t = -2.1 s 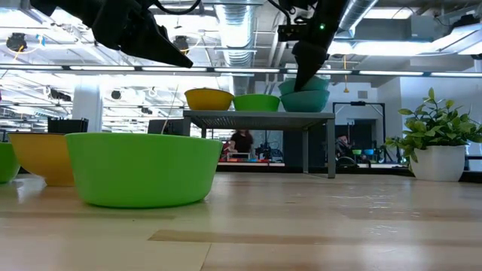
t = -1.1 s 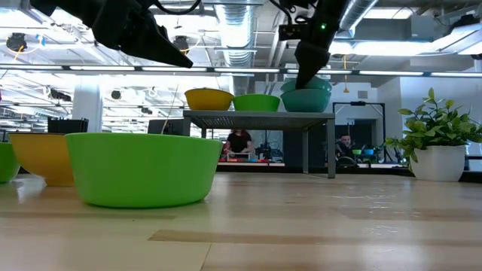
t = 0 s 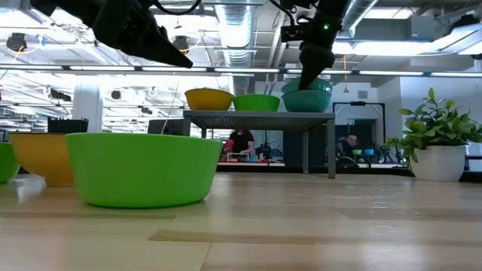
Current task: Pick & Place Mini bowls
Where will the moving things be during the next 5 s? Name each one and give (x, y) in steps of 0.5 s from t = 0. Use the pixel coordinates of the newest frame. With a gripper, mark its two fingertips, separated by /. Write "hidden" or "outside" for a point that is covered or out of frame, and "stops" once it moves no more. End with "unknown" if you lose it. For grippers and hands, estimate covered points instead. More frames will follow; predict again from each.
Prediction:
robot's left gripper: (191, 65)/(189, 65) (191, 65)/(189, 65) (191, 65)/(189, 65) (191, 66)/(189, 65) (191, 66)/(188, 65) (191, 66)/(188, 65) (185, 57)/(177, 49) (171, 73)/(151, 60) (145, 87)/(108, 68) (144, 128)/(109, 118) (141, 139)/(105, 131)
robot's right gripper: (300, 90)/(301, 88) (298, 89)/(298, 87) (297, 89)/(297, 84) (292, 60)/(291, 56) (310, 33)/(307, 33) (364, 75)/(357, 73) (367, 69)/(358, 71) (346, 90)/(339, 92) (330, 87)/(323, 89) (325, 82)/(319, 84) (325, 82)/(319, 84)

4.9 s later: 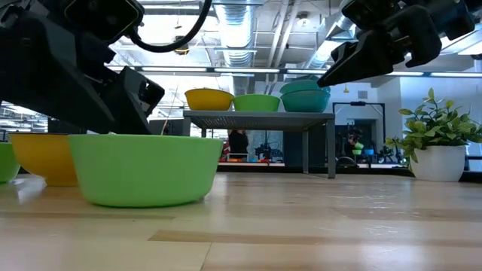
green bowl: (145, 169) (154, 167) (156, 169) (159, 162) (174, 108) (206, 34) (236, 32) (246, 32) (257, 56) (254, 76) (255, 83)
robot's left gripper: (142, 137)/(106, 129) (145, 115)/(110, 101) (120, 134)/(77, 120) (129, 151)/(115, 148) (139, 83)/(139, 82) outside (229, 20)/(229, 20) (244, 23)/(244, 23) (258, 48)/(258, 48) (258, 68)/(258, 68) (257, 72)/(257, 72)
robot's right gripper: (325, 82)/(319, 84) (325, 82)/(319, 84) (325, 82)/(319, 84) (325, 82)/(319, 84) (325, 82)/(318, 84) (325, 82)/(318, 83) (325, 82)/(318, 83) (323, 79)/(316, 80) (302, 57)/(298, 58) (299, 66)/(297, 67) (299, 66)/(297, 67)

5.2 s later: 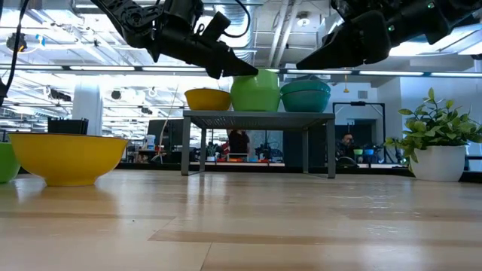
green bowl: (255, 84) (255, 84) (255, 83) (254, 84) (255, 85) (254, 83) (251, 81) (250, 82) (252, 87) (254, 92) (255, 96)
robot's left gripper: (257, 72)/(257, 72) (256, 72)/(257, 73) (257, 72)/(257, 72) (257, 72)/(257, 72) (257, 72)/(257, 73) (257, 72)/(258, 72) (257, 68)/(257, 68) (254, 71)/(254, 71) (254, 71)/(254, 72) (255, 69)/(256, 71) (252, 47)/(253, 47)
robot's right gripper: (299, 66)/(297, 67) (299, 66)/(297, 67) (299, 66)/(297, 67) (299, 66)/(297, 67) (299, 65)/(297, 66) (272, 65)/(274, 66) (268, 60)/(268, 60) (271, 57)/(271, 57) (271, 56)/(271, 56) (271, 56)/(271, 56) (273, 65)/(273, 65)

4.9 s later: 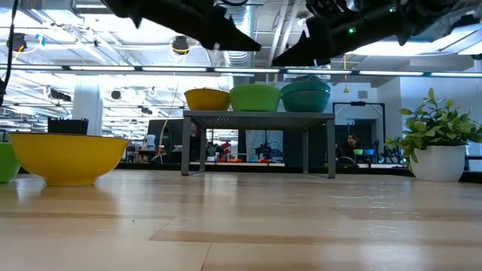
yellow bowl: (69, 158) (69, 158) (69, 158) (69, 158) (82, 154) (126, 126) (183, 75) (208, 55) (206, 73) (206, 80) (206, 88)
robot's left gripper: (258, 48)/(260, 49) (204, 51)/(202, 45) (122, 114)/(115, 106) (72, 142)/(61, 135) (60, 160)/(54, 158) (116, 107)/(115, 107) (184, 70)/(184, 69) (215, 50)/(215, 50) (210, 71)/(210, 71) (209, 78)/(209, 78) (209, 92)/(209, 92)

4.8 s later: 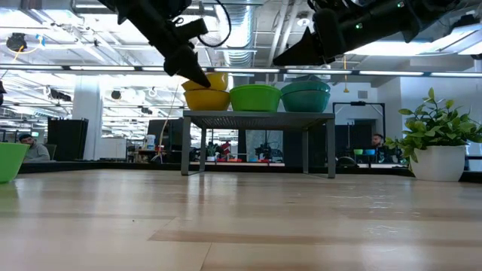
green bowl: (1, 163) (1, 163) (1, 163) (1, 163) (1, 163) (1, 163) (1, 163) (1, 163) (16, 156) (61, 135) (141, 100)
robot's left gripper: (209, 86)/(209, 86) (211, 92)/(211, 93) (212, 86)/(213, 89) (216, 68)/(217, 71) (201, 30)/(200, 22) (76, 28)/(66, 7) outside outside outside (83, 97)/(83, 97) (178, 53)/(178, 53)
robot's right gripper: (274, 62)/(274, 62) (274, 62)/(274, 62) (274, 62)/(274, 62) (274, 63)/(274, 63) (276, 62)/(276, 62) (287, 55)/(285, 57) (286, 57)/(279, 63) (287, 57)/(279, 64) (287, 57)/(279, 62) (286, 58)/(279, 62) (309, 62)/(301, 67)

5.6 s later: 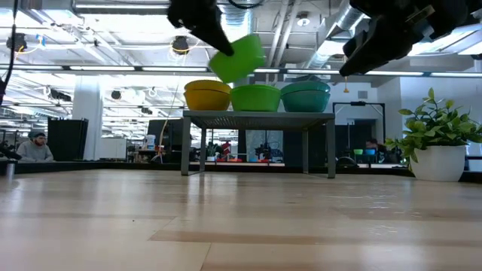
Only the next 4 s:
green bowl: (237, 59) (254, 67) (253, 72) (253, 78) (254, 83) (254, 88) stops
robot's left gripper: (230, 54)/(230, 54) (250, 66)/(250, 66) (248, 72)/(248, 72) (245, 80)/(245, 81) (248, 69)/(246, 73) (238, 4)/(239, 2) (142, 13)/(139, 11) (124, 53)/(123, 53) (126, 50)/(125, 50)
robot's right gripper: (343, 72)/(342, 73) (342, 72)/(342, 72) (342, 72)/(342, 72) (342, 72)/(342, 72) (342, 72)/(342, 72) (322, 48)/(322, 48) (307, 16)/(307, 17) stops

